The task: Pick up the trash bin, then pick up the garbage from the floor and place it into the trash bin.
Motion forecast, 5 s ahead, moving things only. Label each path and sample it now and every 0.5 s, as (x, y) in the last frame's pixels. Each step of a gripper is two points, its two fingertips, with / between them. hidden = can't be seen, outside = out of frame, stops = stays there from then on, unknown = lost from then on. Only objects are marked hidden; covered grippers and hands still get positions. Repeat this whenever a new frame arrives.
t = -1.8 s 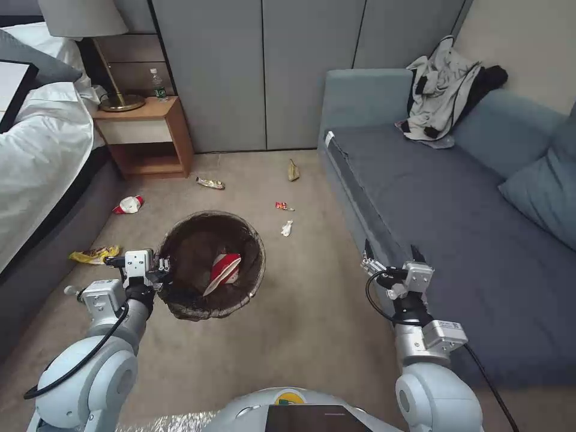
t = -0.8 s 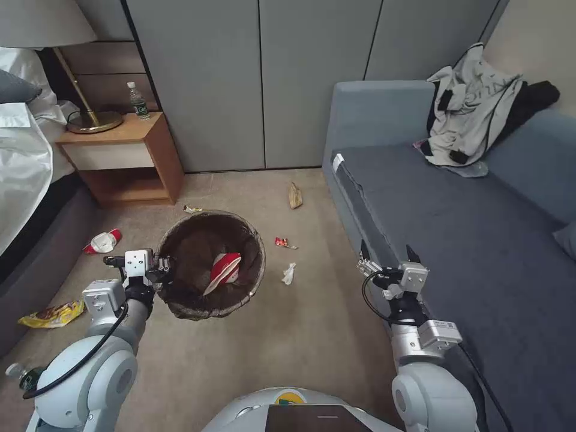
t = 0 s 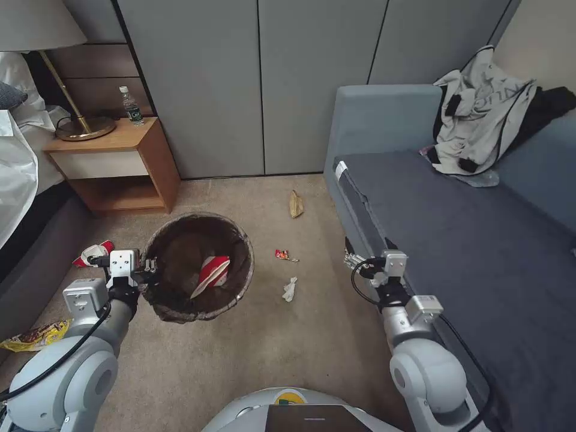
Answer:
round trash bin with dark liner: (197, 266) (196, 277) (195, 284) (195, 285) (197, 284) (199, 282) stops
robot's left gripper: (155, 248)/(156, 248) (155, 261)/(157, 261) (152, 263)/(153, 262) (154, 263)/(155, 263) (156, 262)/(157, 262) (158, 260)/(159, 260) (158, 261)/(159, 261) (159, 261)/(160, 261) stops
robot's right gripper: (383, 240)/(345, 239) (349, 248)/(319, 252) (323, 264)/(297, 269) (307, 271)/(283, 277) (306, 276)/(283, 283) (304, 282)/(281, 290) (302, 285)/(280, 295) (298, 285)/(276, 295) (294, 287)/(276, 296) (294, 289)/(277, 297) (290, 291)/(280, 295)

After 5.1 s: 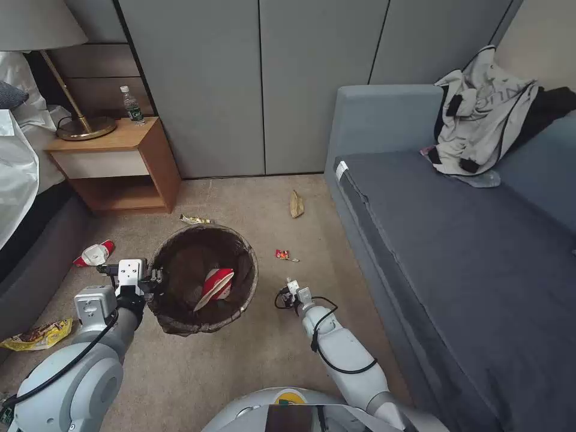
round trash bin with dark liner: (203, 279) (203, 278) (203, 272) (207, 267) (208, 265) (206, 265) (206, 261) (208, 259) stops
crumpled white tissue: (290, 287) (292, 288) (304, 250) (297, 202) (228, 205) (184, 220) (188, 233) (213, 273) (218, 280) stops
robot's left gripper: (162, 257)/(163, 257) (162, 255)/(164, 255) (161, 250)/(162, 250) (166, 245)/(167, 245) (168, 242)/(169, 242) (169, 242)/(170, 242) (168, 239)/(169, 239) (168, 236)/(169, 236) (167, 236)/(169, 236) (164, 236)/(165, 236) (163, 236)/(164, 236)
robot's right gripper: (289, 291)/(280, 295) (290, 291)/(290, 292) (302, 250)/(302, 250) (296, 206)/(296, 206) (228, 203)/(228, 203) (183, 229)/(183, 229) (192, 231)/(180, 242) (207, 219)/(175, 245) (246, 151)/(207, 166) (330, 176)/(296, 184) (375, 226)/(337, 229)

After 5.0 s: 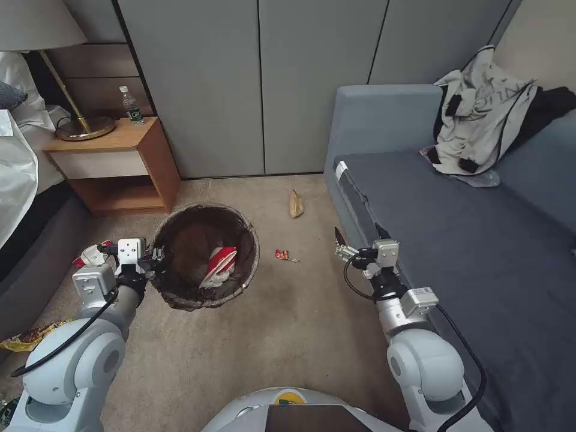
small red snack wrapper: (285, 256) (285, 260) (286, 272) (286, 285) stops
brown paper bag: (296, 204) (296, 208) (297, 215) (298, 223) stops
robot's right gripper: (375, 226)/(337, 229) (378, 229)/(341, 231) (377, 230)/(339, 232) (370, 229)/(333, 232) (352, 232)/(319, 239) (328, 245)/(304, 259) (319, 259)/(298, 273) (306, 270)/(285, 283) (292, 279)/(271, 292) (294, 282)/(273, 295) (297, 285)/(277, 297)

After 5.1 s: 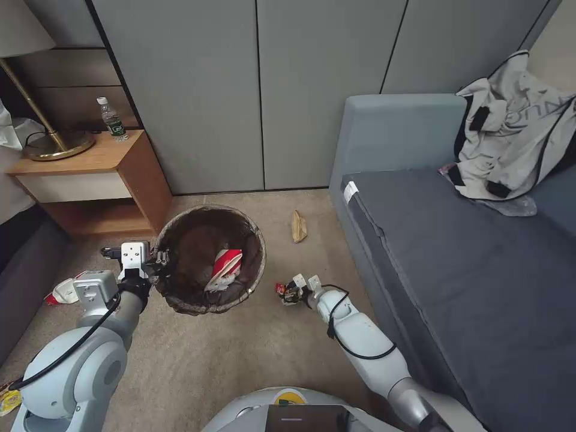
small red snack wrapper: (286, 290) (286, 290) (286, 290) (285, 290) (283, 290) (283, 282) (279, 249) (274, 215) (229, 217) (201, 233) (214, 273)
robot's right gripper: (298, 284)/(278, 297) (296, 283)/(277, 297) (291, 280)/(272, 295) (287, 283)/(273, 295) (282, 291)/(278, 294) (283, 289)/(283, 289) (292, 244)/(292, 245) (285, 208)/(285, 208) (225, 221)/(224, 222) (207, 235)/(199, 245) (212, 223)/(185, 251)

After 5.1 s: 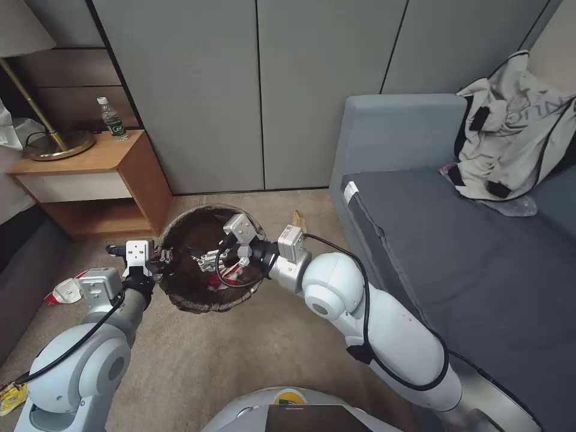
brown paper bag: (299, 227) (299, 227) (299, 227) (299, 227) (301, 244) (302, 260) (304, 277) stops
robot's right gripper: (215, 220)/(185, 251) (264, 163)/(228, 178) (364, 191)/(328, 194) (385, 220)/(347, 221) (383, 221)/(346, 222) (380, 222)/(343, 224) (370, 226)/(334, 228) (342, 244)/(311, 247) (322, 250)/(295, 255) (315, 261)/(290, 266) (315, 269)/(291, 273)

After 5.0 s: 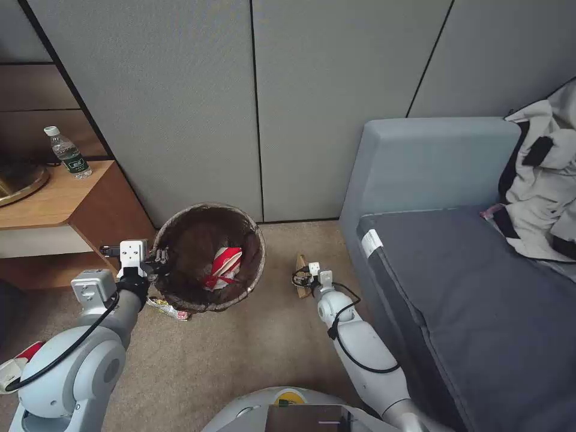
brown paper bag: (304, 276) (304, 276) (305, 275) (305, 274) (312, 248) (303, 211) (254, 198) (212, 219) (204, 231) (207, 254) (207, 257)
robot's right gripper: (315, 269)/(291, 273) (312, 277)/(296, 279) (305, 280)/(303, 280) (306, 279)/(306, 279) (314, 256)/(313, 256) (304, 215)/(304, 215) (266, 204)/(266, 204) (222, 235)/(222, 235) (228, 234)/(218, 242) (247, 221)/(219, 241) (272, 204)/(239, 221)

